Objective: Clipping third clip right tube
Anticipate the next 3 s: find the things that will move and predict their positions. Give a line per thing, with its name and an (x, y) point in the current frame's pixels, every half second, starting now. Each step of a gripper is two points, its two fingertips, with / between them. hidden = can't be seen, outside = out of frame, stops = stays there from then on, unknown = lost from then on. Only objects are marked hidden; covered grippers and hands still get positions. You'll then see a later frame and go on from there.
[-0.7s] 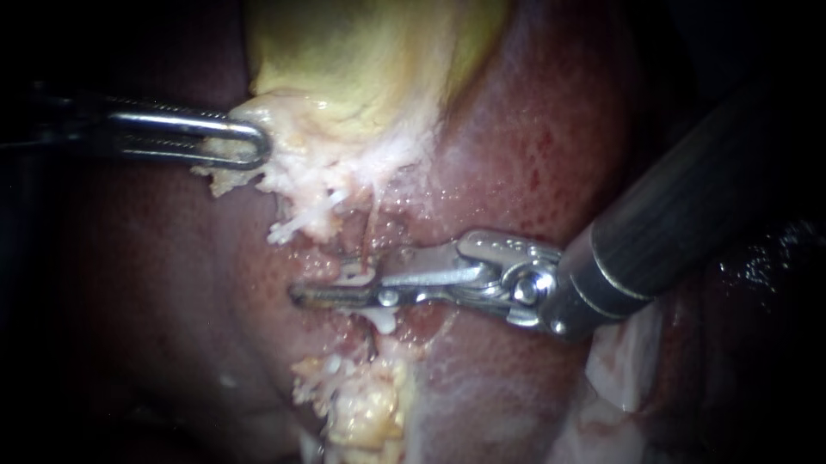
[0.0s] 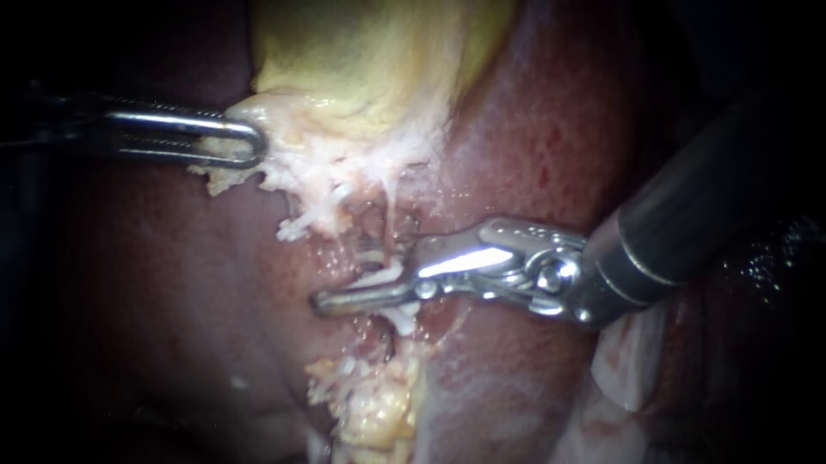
white surgical clip: (363, 286) (400, 275) (396, 276) (391, 277) (391, 255) (396, 247) (381, 239)
right gripper: (314, 304)/(332, 272) (357, 311)/(369, 255) (356, 314)/(354, 256) (355, 318)/(338, 258) (352, 292)/(336, 234) (354, 283)/(336, 224) (331, 261)/(326, 233)

